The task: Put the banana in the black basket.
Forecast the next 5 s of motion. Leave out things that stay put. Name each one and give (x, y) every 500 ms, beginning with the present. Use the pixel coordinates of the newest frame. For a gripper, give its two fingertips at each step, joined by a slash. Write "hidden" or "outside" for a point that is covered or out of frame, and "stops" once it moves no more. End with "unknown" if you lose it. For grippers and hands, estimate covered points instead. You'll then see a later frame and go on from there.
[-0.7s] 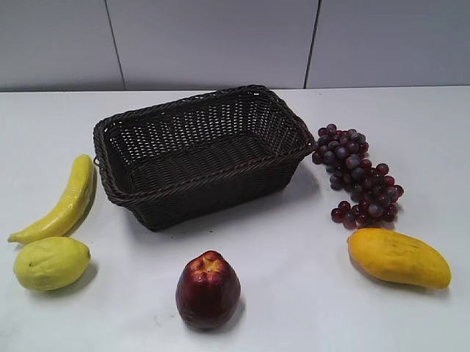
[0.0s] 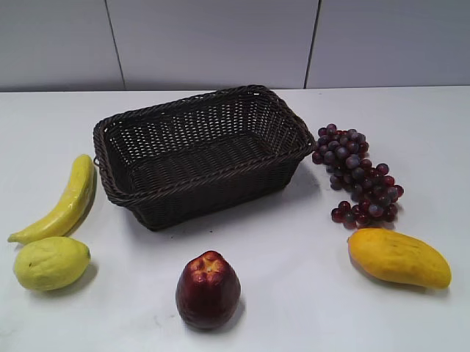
yellow banana: (65, 207) (65, 207) (65, 207) (65, 207) (65, 207) (65, 207) (61, 206) (38, 149) (66, 66) (155, 84) (203, 136)
robot's left gripper: outside outside outside outside (21, 174)/(66, 187) (48, 202)/(86, 214) (63, 208)/(81, 214) (36, 172)/(56, 179) (55, 41)/(76, 50) (177, 81)/(194, 93) (185, 123)/(212, 144)

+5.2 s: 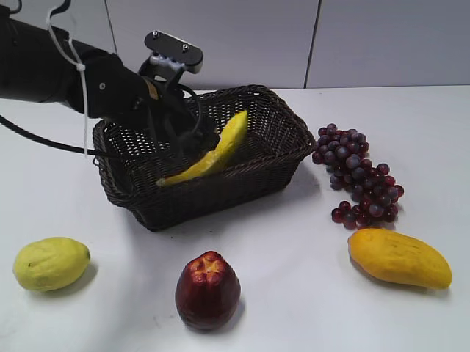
robot's left gripper: (183, 121)/(214, 146) (104, 69)/(143, 89) outside outside outside outside stops

